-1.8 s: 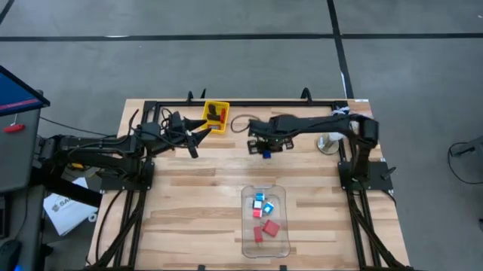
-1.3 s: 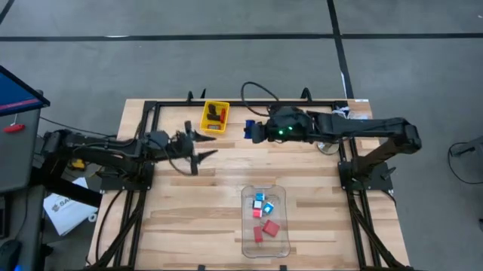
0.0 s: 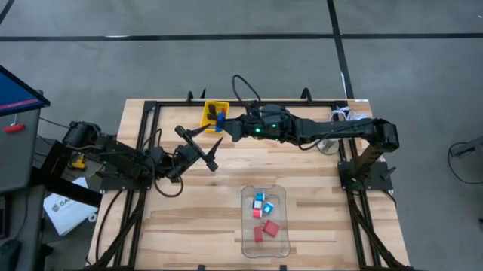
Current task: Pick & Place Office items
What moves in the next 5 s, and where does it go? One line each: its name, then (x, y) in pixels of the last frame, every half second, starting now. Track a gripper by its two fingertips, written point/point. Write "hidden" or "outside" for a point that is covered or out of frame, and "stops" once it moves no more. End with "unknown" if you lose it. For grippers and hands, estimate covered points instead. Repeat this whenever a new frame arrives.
small blue office item: (220, 123) (217, 123) (217, 121) (207, 109) (196, 110) (203, 112) (213, 109) hidden hidden hidden hidden
robot's left gripper: (212, 124)/(223, 136) (211, 121)/(221, 130) (217, 125)/(219, 127) (208, 115)/(211, 116) (190, 107)/(192, 109) (204, 121)/(206, 122) (208, 112)/(210, 113) (215, 109)/(216, 110) stops
robot's right gripper: (218, 122)/(221, 121) (214, 123)/(217, 122) (214, 122)/(217, 121) (214, 122)/(219, 119) (235, 129)/(245, 124) (261, 146)/(271, 137) (271, 155)/(280, 146) (272, 161)/(281, 150) (272, 163)/(281, 152) stops

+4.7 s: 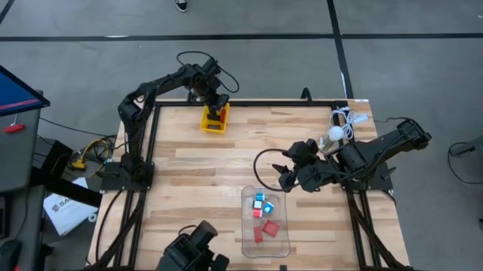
robot's left gripper: (218, 108)/(219, 109) (217, 108)/(219, 108) (216, 109)/(218, 109) (218, 108)/(220, 108) (221, 115)/(222, 116) (199, 144)/(199, 147) (194, 164)/(194, 166) (190, 161)/(189, 163) (191, 155)/(191, 158) (196, 158)/(196, 161) (195, 147)/(196, 149)
robot's right gripper: (273, 164)/(282, 153) (273, 164)/(282, 153) (274, 164)/(283, 153) (274, 163)/(283, 152) (276, 165)/(285, 154) (284, 171)/(293, 159) (287, 169)/(296, 158) (298, 185)/(305, 170) (331, 194)/(330, 179) (325, 194)/(325, 180) (319, 185)/(321, 172)

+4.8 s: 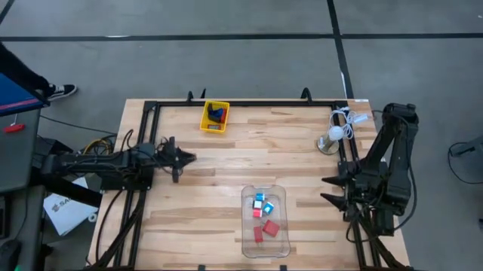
robot's left gripper: (196, 157)/(197, 160) (195, 145)/(196, 147) stops
robot's right gripper: (322, 194)/(322, 180) (301, 167)/(308, 158) (262, 192)/(259, 176) (273, 179)/(263, 168) (286, 175)/(279, 163) (302, 174)/(297, 162) (303, 168)/(301, 156) (301, 167)/(300, 154) (300, 163)/(300, 151) stops

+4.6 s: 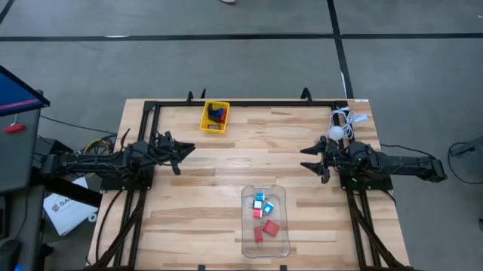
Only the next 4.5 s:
robot's left gripper: (195, 145)/(196, 147) (193, 141)/(194, 144) (190, 155)/(190, 158) stops

